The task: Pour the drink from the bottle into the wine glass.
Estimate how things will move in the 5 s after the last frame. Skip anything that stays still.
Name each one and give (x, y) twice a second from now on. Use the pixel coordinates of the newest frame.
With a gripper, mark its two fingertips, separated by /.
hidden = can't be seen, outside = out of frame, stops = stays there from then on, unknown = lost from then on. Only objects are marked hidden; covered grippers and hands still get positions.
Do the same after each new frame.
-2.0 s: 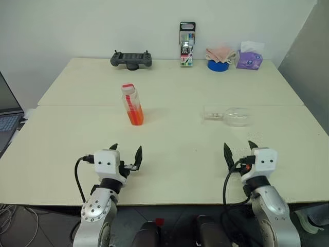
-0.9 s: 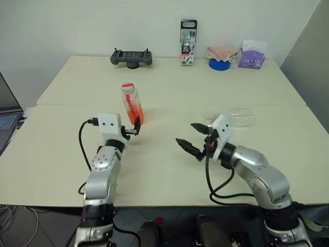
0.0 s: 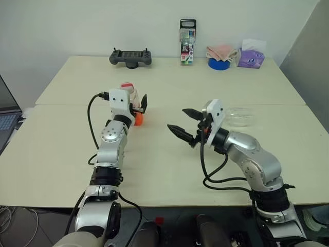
clear bottle of orange drink: (133, 105) (133, 105) (134, 105) (157, 116) (178, 134) (178, 133) (178, 133) (178, 135) (196, 147) (185, 139) (184, 132)
bottle cap with red stripe: (128, 87) (128, 87) (130, 87) (154, 99) (177, 117) (178, 115) (178, 116) (179, 118) (195, 131) (185, 122) (184, 116)
left gripper: (124, 94)/(146, 94) (124, 93)/(146, 93) (125, 93)/(140, 93) (150, 103)/(166, 107) (174, 122)/(186, 132) (174, 121)/(187, 131) (174, 121)/(187, 131) (175, 122)/(188, 132) (198, 132)/(208, 148) (182, 125)/(195, 136) (182, 122)/(194, 132)
right gripper: (168, 125)/(182, 110) (168, 123)/(184, 108) (169, 123)/(185, 108) (176, 109)/(191, 95) (166, 120)/(181, 103) (169, 120)/(181, 107) (169, 122)/(180, 109) (171, 122)/(179, 111) (190, 140)/(188, 123) (180, 133)/(182, 108) (171, 122)/(187, 105)

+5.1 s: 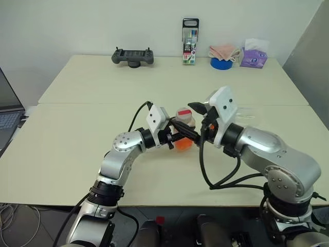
clear bottle of orange drink: (184, 131) (184, 132) (184, 132) (185, 133) (192, 137) (198, 142) (196, 136) (194, 133) (194, 131) (189, 126) (191, 135)
bottle cap with red stripe: (184, 114) (185, 116) (185, 116) (185, 116) (192, 120) (199, 123) (196, 118) (195, 114) (194, 112) (189, 108) (193, 117)
left gripper: (182, 122)/(194, 132) (182, 122)/(194, 132) (182, 122)/(194, 132) (182, 122)/(194, 131) (191, 125)/(203, 137) (201, 127)/(212, 142) (197, 122)/(208, 136) (195, 120)/(206, 133) (194, 118)/(205, 131) (189, 114)/(200, 127) (193, 122)/(204, 136)
right gripper: (170, 120)/(188, 104) (172, 117)/(187, 107) (175, 117)/(186, 109) (176, 118)/(186, 109) (186, 124)/(189, 111) (197, 129)/(192, 111) (191, 121)/(190, 95) (180, 121)/(191, 99) (178, 118)/(195, 101) (179, 114)/(200, 102) (183, 124)/(195, 111)

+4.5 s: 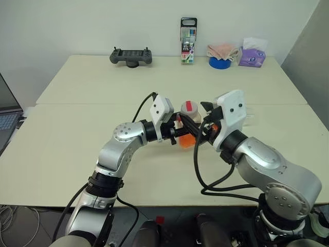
clear bottle of orange drink: (189, 126) (191, 135) (193, 143) (194, 142) (194, 141) (192, 137) (191, 135) stops
bottle cap with red stripe: (189, 108) (193, 117) (195, 125) (195, 126) (196, 124) (194, 120) (193, 118) (194, 117) (194, 117) (201, 108) (232, 87)
left gripper: (189, 114)/(200, 127) (193, 122)/(204, 136) (196, 129)/(206, 143) (196, 128)/(207, 143) (196, 127)/(207, 141) (193, 123)/(204, 137) (192, 121)/(204, 135) stops
right gripper: (179, 114)/(200, 102) (183, 124)/(195, 111) (188, 133)/(191, 118) (189, 135)/(188, 119) (189, 136)/(186, 117) (181, 133)/(180, 107) (176, 126)/(180, 102) (179, 122)/(186, 99) (182, 126)/(187, 105) (191, 112)/(195, 100) (221, 88)/(231, 80)

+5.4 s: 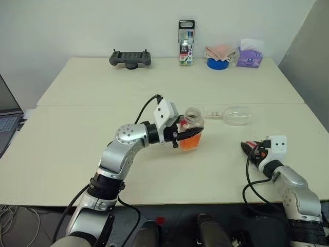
clear bottle of orange drink: (191, 129) (179, 118) (150, 109) (114, 102) (112, 103) (112, 103) (112, 103) (109, 103) (109, 103) (107, 104) (105, 105)
bottle cap with red stripe: (251, 146) (257, 145) (259, 145) (259, 145) (259, 145) (259, 145) (259, 145) (253, 143) stops
clear wine glass: (230, 117) (230, 117) (230, 117) (230, 117) (230, 117) (230, 117) (230, 117) (227, 114) (226, 101) (190, 111) (162, 117)
left gripper: (191, 115)/(204, 129) (177, 104)/(190, 114) (144, 95)/(160, 102) (103, 90)/(121, 93) (113, 106)/(130, 112) (128, 126)/(144, 136) (152, 141)/(166, 156) (160, 135)/(173, 152) (158, 134)/(171, 151) (139, 140)/(154, 158) (127, 144)/(143, 162)
right gripper: (242, 143)/(252, 141) (243, 128)/(263, 123) (201, 122)/(220, 111) (149, 122)/(164, 105) (167, 120)/(181, 110) (189, 116)/(199, 114) (209, 108)/(215, 116) (217, 102)/(216, 118) (210, 102)/(216, 103) (181, 116)/(188, 115) (158, 126)/(166, 124)

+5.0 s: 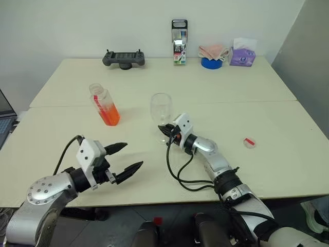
clear bottle of orange drink: (105, 105) (105, 105) (105, 105) (106, 104) (110, 102) (110, 102) (110, 102) (122, 97) (136, 88) (150, 80) (151, 78)
left gripper: (127, 144)/(143, 162) (122, 146)/(138, 161) (107, 138)/(127, 147) (88, 114)/(112, 119) (91, 100)/(115, 104) (98, 89)/(120, 91) (102, 89)/(120, 92) (116, 87)/(131, 85) (137, 85)/(146, 76) (157, 83)/(161, 66) (157, 84)/(164, 68)
right gripper: (158, 126)/(166, 124) (161, 139)/(168, 131) (175, 149)/(182, 138) (209, 111)/(216, 93) (198, 103)/(206, 77) (196, 104)/(204, 77) (196, 104)/(205, 78) (198, 112)/(211, 89) (192, 123)/(208, 102) (187, 134)/(205, 115) (190, 127)/(209, 111)

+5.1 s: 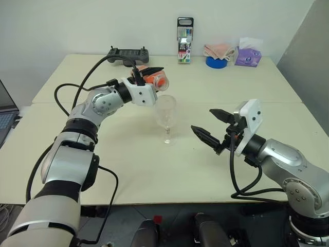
clear bottle of orange drink: (151, 77) (148, 77) (147, 76) (147, 76) (147, 75) (147, 74) (147, 68) (106, 78) (106, 102) (104, 107) (106, 107)
left gripper: (157, 84)/(164, 68) (156, 86)/(163, 69) (155, 87)/(164, 70) (155, 88)/(165, 70) (155, 88)/(165, 70) (154, 85)/(163, 68) (154, 75)/(161, 58) (97, 65)/(115, 67) (95, 87)/(112, 90) (92, 92)/(111, 95) (94, 95)/(117, 98)
right gripper: (191, 126)/(210, 110) (191, 124)/(210, 108) (191, 123)/(209, 107) (190, 122)/(207, 106) (189, 122)/(207, 106) (188, 121)/(206, 105) (185, 119)/(203, 100) (179, 97)/(195, 76) (168, 112)/(179, 85) (168, 111)/(180, 86) (169, 109)/(181, 85)

